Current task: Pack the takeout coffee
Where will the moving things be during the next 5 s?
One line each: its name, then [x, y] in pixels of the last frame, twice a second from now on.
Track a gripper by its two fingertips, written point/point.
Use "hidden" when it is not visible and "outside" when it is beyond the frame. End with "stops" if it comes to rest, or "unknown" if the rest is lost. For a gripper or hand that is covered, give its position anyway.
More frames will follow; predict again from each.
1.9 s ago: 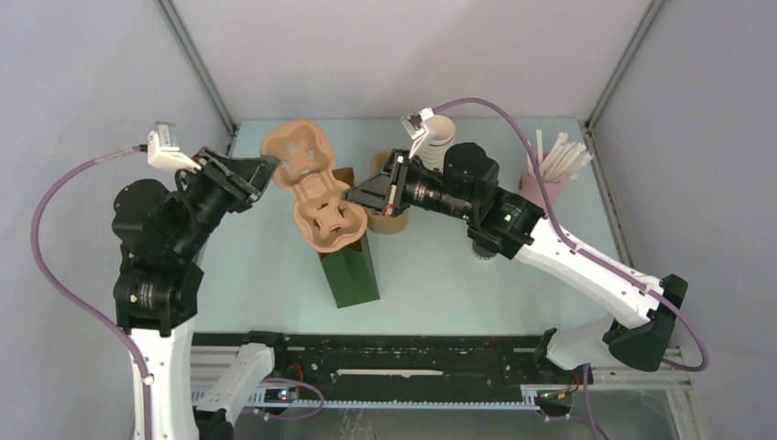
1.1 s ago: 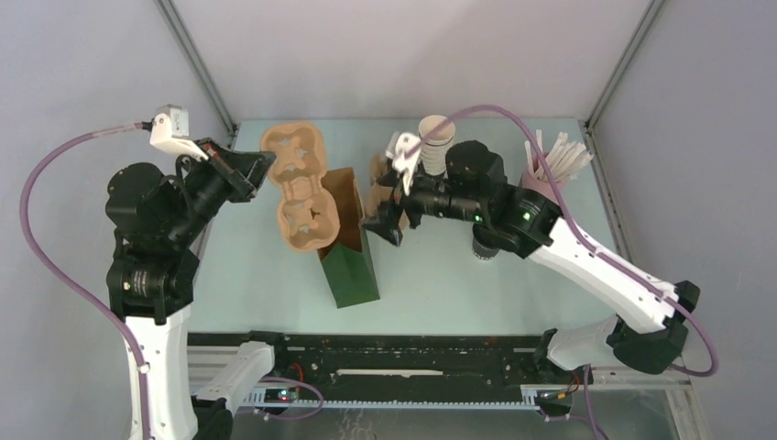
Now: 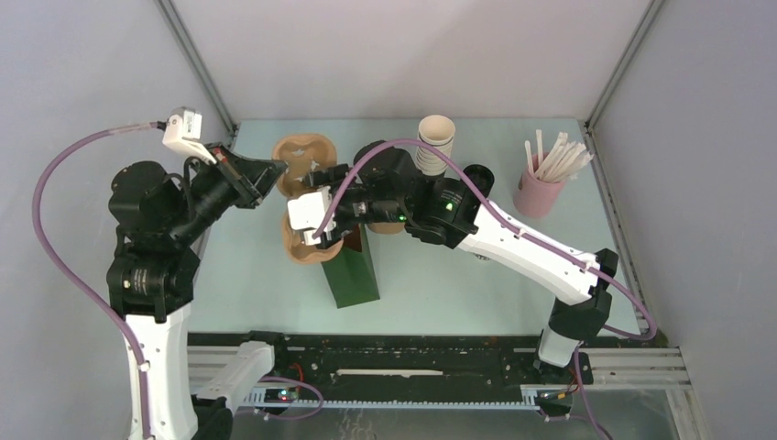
brown pulp cup carrier: [308, 198] [310, 197] [308, 198] [362, 180] [393, 174] [388, 177] [371, 181] [375, 193] [395, 197] [408, 200] [400, 211]
green paper bag: [346, 239] [346, 239] [346, 239] [345, 239] [343, 238] [343, 237] [338, 227] [344, 223] [357, 219] stops
robot's left gripper: [285, 160]/[285, 160] [285, 160]/[285, 160] [264, 163]/[289, 160] [254, 186]/[284, 178] [286, 191]/[306, 186] [313, 188]/[313, 188] [338, 181]/[338, 181] [336, 176]/[336, 176] [353, 170]/[353, 170] [357, 174]/[357, 174] [367, 176]/[367, 176]
robot's right gripper: [308, 218]/[302, 183] [307, 212]/[302, 183] [306, 212]/[303, 187] [365, 192]/[369, 165] [386, 189]/[394, 161] [381, 189]/[388, 163] [363, 187]/[369, 167] [368, 200]/[375, 181] [389, 212]/[397, 192] [401, 214]/[410, 194] [395, 222]/[402, 200]

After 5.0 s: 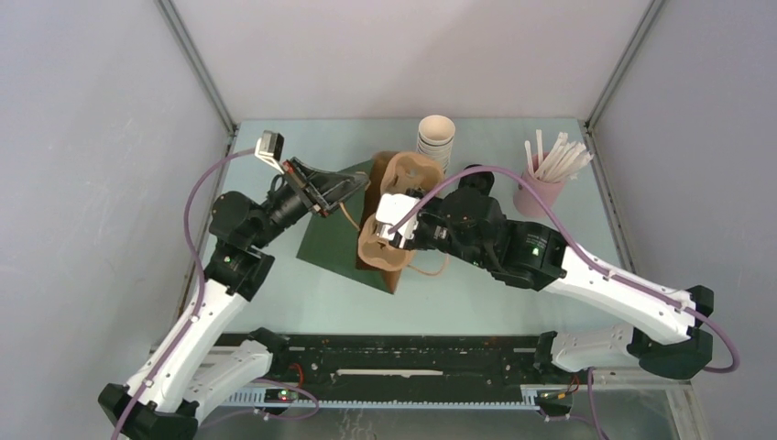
brown pulp cup carrier: [399, 212] [409, 217] [421, 232] [429, 248] [426, 260] [426, 255] [428, 250] [430, 245] stops
green paper bag: [356, 224] [359, 228] [374, 250] [390, 269] [398, 267] [398, 266] [399, 263] [401, 259] [401, 257] stops
robot's left gripper: [367, 176]/[367, 176] [383, 181]/[383, 181] [398, 186]/[398, 186] [416, 197]/[416, 197] [414, 200]/[414, 200] [413, 198]/[413, 198] [414, 206]/[414, 206] [412, 206]/[413, 202] [338, 217]/[359, 215] [361, 269]/[385, 265] [366, 264]/[390, 253]
robot's right gripper: [396, 221]/[403, 200] [406, 223]/[413, 202] [414, 233]/[421, 212] [424, 259]/[433, 238] [421, 266]/[433, 248] [420, 262]/[430, 248] [428, 253]/[436, 240] [428, 250]/[437, 238] [424, 247]/[434, 235] stops

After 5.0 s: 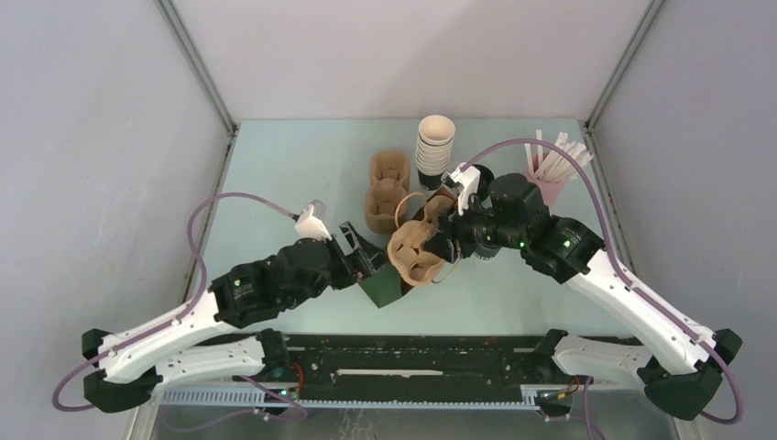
brown pulp cup carrier: [429, 239] [427, 238] [425, 236] [416, 240] [409, 235] [407, 233] [403, 233] [400, 233] [399, 241] [399, 246] [396, 250]
robot's left gripper: [365, 264]/[390, 253] [365, 264]/[387, 251] [357, 260]/[375, 252] [352, 257]/[370, 251] [354, 257]/[373, 252] [350, 255]/[375, 250] [312, 246]/[338, 239] [317, 270]/[339, 256] [321, 269]/[341, 255] [320, 270]/[341, 257] [313, 240]/[334, 233]
robot's right gripper: [423, 245]/[434, 233] [424, 244]/[435, 232] [424, 241]/[437, 230] [417, 246]/[433, 232] [413, 238]/[429, 228] [408, 237]/[425, 226] [402, 242]/[420, 231] [393, 239]/[412, 227] [386, 240]/[415, 222] [387, 238]/[418, 218] [391, 234]/[414, 220]

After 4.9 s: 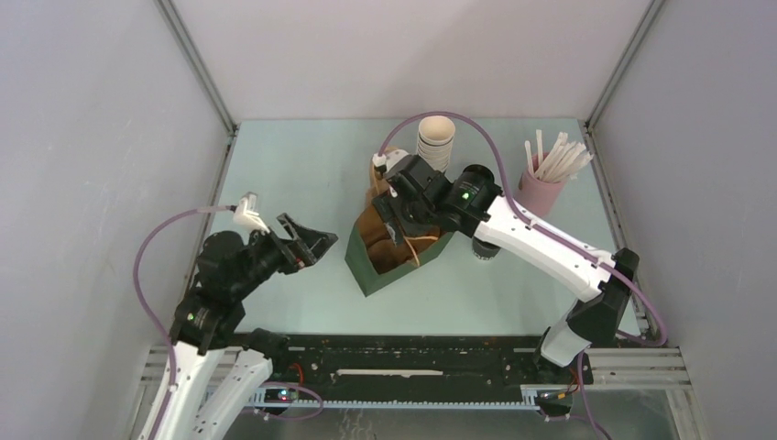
brown pulp cup carrier: [397, 249] [385, 252] stops
green paper bag: [397, 239] [388, 242] [386, 241] [384, 239] [384, 236] [387, 242] [387, 239] [385, 239] stops
robot's left gripper: [314, 242]/[335, 234] [332, 224]/[349, 221] [342, 195]/[357, 194] [353, 190]/[364, 189] [347, 189]/[360, 186] [351, 180]/[365, 179] [368, 188]/[378, 186] [367, 181]/[370, 180] [366, 190]/[379, 188] [345, 198]/[367, 200] [343, 190]/[365, 192]
robot's right gripper: [391, 233]/[415, 218] [388, 245]/[404, 233] [383, 249]/[401, 235] [382, 250]/[399, 237] [380, 253]/[403, 235] [390, 241]/[407, 231] [388, 245]/[404, 235] [386, 248]/[403, 236] [385, 238]/[409, 223] [417, 193]/[453, 192] [403, 217]/[434, 237]

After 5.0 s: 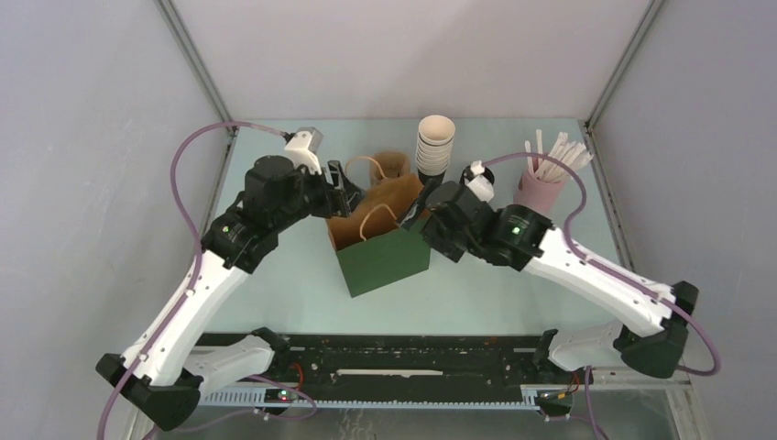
brown pulp cup carrier: [381, 253] hidden hidden [381, 253] hidden [362, 292] [362, 299] [377, 278] [375, 274] [377, 274] [382, 272]
green paper bag: [380, 236] [379, 235] [380, 235] [378, 235] [380, 231] [370, 267] [359, 294] [378, 273] [384, 278] [387, 278] [390, 271]
robot's left gripper: [343, 190]/[365, 192] [326, 194]/[353, 195] [316, 195]/[343, 195] [310, 201]/[337, 202] [282, 210]/[311, 209] [219, 233]/[245, 226] [235, 228]/[262, 221] [291, 222]/[319, 222] [309, 222]/[337, 227] [326, 217]/[352, 227] [343, 207]/[369, 218]
robot's right gripper: [401, 220]/[431, 240] [392, 212]/[419, 237] [415, 210]/[437, 240] [399, 227]/[407, 236] [399, 230]/[399, 230] [382, 259]/[382, 259] [388, 265]/[388, 265] [391, 253]/[391, 253] [391, 249]/[391, 249] [395, 239]/[395, 239] [398, 237]/[398, 237]

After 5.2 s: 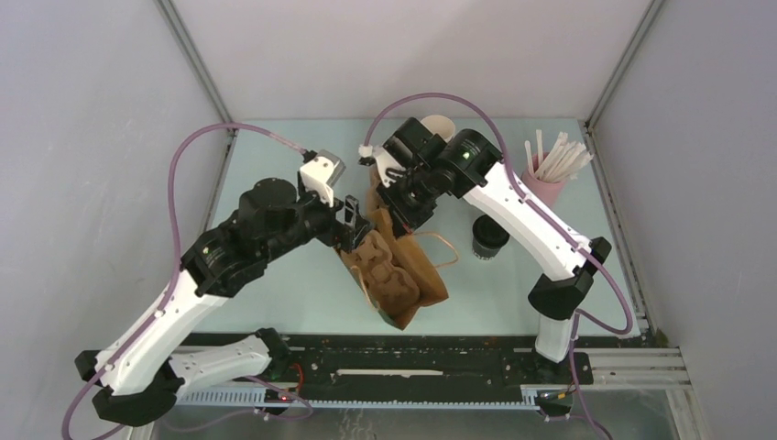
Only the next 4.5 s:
brown pulp cup carrier: [384, 271] [379, 268] [375, 260] [367, 240] [369, 246] [369, 249] [368, 248] [363, 244] [357, 238] [360, 245]
green paper bag: [391, 266] [381, 262] [373, 254] [374, 234] [371, 241] [370, 245] [368, 241] [362, 236] [352, 236] [353, 244]
robot's left gripper: [345, 204]/[373, 221] [361, 206]/[367, 210] [353, 203]/[353, 203] [343, 182]/[343, 182] [321, 213]/[332, 208] [317, 218]/[331, 215] [322, 216]/[323, 216] [314, 198]/[314, 198] [312, 193]/[312, 193] [306, 204]/[306, 204]
robot's right gripper: [398, 234]/[398, 234] [390, 238]/[399, 230] [400, 182]/[429, 173] [430, 187]/[460, 185] [427, 200]/[456, 199] [401, 219]/[431, 210] [403, 211]/[411, 203] [398, 216]/[398, 216] [370, 238]/[370, 238] [378, 246]/[378, 246]

